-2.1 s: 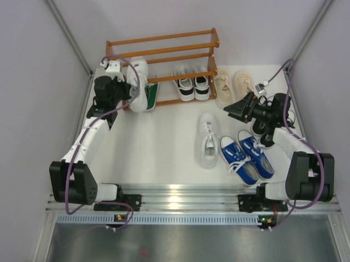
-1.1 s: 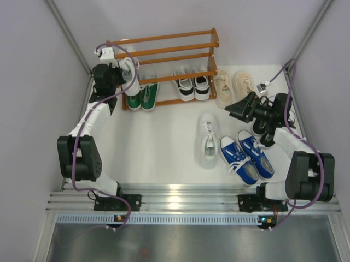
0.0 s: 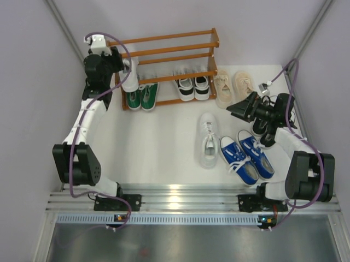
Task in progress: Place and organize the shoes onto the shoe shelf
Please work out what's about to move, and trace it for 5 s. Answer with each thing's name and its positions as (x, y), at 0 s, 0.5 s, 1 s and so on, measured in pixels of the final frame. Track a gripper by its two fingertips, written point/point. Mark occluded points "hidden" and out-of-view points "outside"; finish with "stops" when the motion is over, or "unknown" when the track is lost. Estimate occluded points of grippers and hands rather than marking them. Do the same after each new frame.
white sneaker: (208, 140) (208, 140) (208, 140) (208, 140) (209, 141) (210, 141) (211, 141) (203, 143) (191, 140) (171, 120) (158, 98)
robot's left gripper: (108, 55)/(120, 54) (110, 94)/(127, 91) (131, 138)/(144, 135) (143, 148)/(153, 142) (181, 150)/(194, 149) (201, 144)/(214, 143) (204, 141)/(212, 142) (197, 142)/(202, 144) (183, 141)/(183, 141) (161, 123)/(161, 123) (145, 91)/(145, 91)
robot's right gripper: (227, 107)/(232, 113) (216, 116)/(227, 107) (211, 145)/(222, 131) (214, 143)/(215, 142) (216, 140)/(217, 140) (216, 141)/(216, 140) (217, 140)/(217, 139) (210, 143)/(217, 134) (217, 139)/(225, 124) stops

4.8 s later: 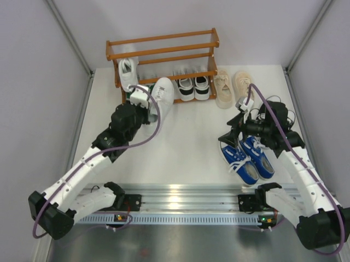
white sneaker: (159, 106) (156, 88) (155, 74) (153, 71) (151, 68) (149, 66) stops
robot's left gripper: (148, 105)/(148, 105) (146, 84)/(146, 84) (145, 69)/(145, 69) (140, 66)/(140, 66) (138, 62)/(138, 62) (136, 61)/(136, 61) (130, 61)/(140, 60) (124, 48)/(135, 45) (153, 55)/(153, 55) (166, 69)/(166, 69) (155, 70)/(163, 69)

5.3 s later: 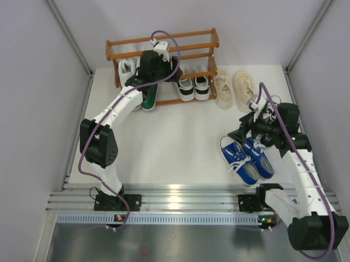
beige sneaker: (223, 89) (223, 89) (223, 89) (223, 89) (226, 90) (230, 93) (220, 94) (189, 90) (186, 77) (186, 70) (186, 67)
robot's left gripper: (170, 71)/(181, 72) (144, 82)/(161, 85) (123, 124)/(141, 128) (120, 124)/(139, 127) stops
robot's right gripper: (229, 133)/(239, 120) (236, 126)/(250, 115) (232, 96)/(242, 93) (228, 89)/(235, 87) (230, 93)/(230, 93) (243, 93)/(243, 93) (236, 96)/(236, 96) (201, 86)/(201, 86) (196, 74)/(197, 74) (194, 67)/(194, 67) (193, 64)/(194, 64)

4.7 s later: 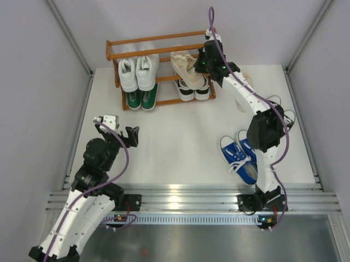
robot's right gripper: (194, 66)/(194, 66) (193, 64)/(193, 64) (187, 63)/(195, 64) (186, 71)/(203, 63) (189, 87)/(199, 71) (188, 81)/(197, 71) (187, 76)/(195, 71) (182, 78)/(193, 71) (186, 87)/(198, 76) (245, 88)/(258, 86) (250, 94)/(260, 94)

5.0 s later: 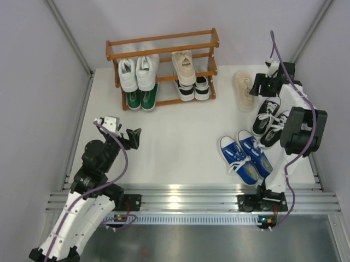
beige sneaker: (244, 91) (237, 103) (229, 115) (218, 130) (210, 140) (208, 142) (206, 143) (197, 143) (192, 147) (194, 150) (195, 151)
robot's left gripper: (121, 125)/(140, 129) (124, 125)/(142, 130) (157, 128)/(167, 132) (186, 148)/(193, 155) (178, 145)/(187, 152) (177, 146)/(187, 153) (181, 144)/(189, 151) (178, 146)/(182, 147) (174, 149)/(177, 148) stops
robot's right gripper: (250, 94)/(260, 94) (251, 97)/(252, 97) (255, 97)/(255, 97) (221, 132)/(221, 131) (223, 131)/(223, 131) (220, 130)/(220, 130) (217, 133)/(217, 133) (219, 147)/(220, 132) (227, 165)/(219, 150) (222, 166)/(216, 159) (221, 161)/(219, 159)

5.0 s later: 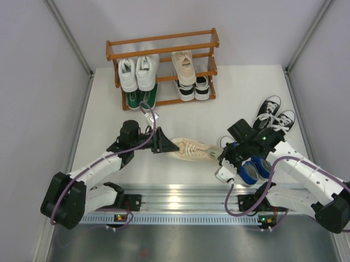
beige sneaker: (195, 151) (204, 143) (212, 126) (215, 97) (212, 81) (209, 75) (206, 71) (203, 64) stops
robot's left gripper: (176, 149)/(179, 148) (168, 130)/(175, 133) (142, 128)/(155, 134) (138, 131)/(152, 138) stops
robot's right gripper: (221, 161)/(219, 159) (225, 158)/(225, 157) (235, 145)/(234, 144) (227, 113)/(227, 113) (219, 99)/(219, 99) (214, 91)/(214, 90) (210, 86)/(210, 86) (202, 77)/(203, 75) (201, 76)/(202, 74) (200, 76)/(202, 64) (201, 72)/(206, 54)

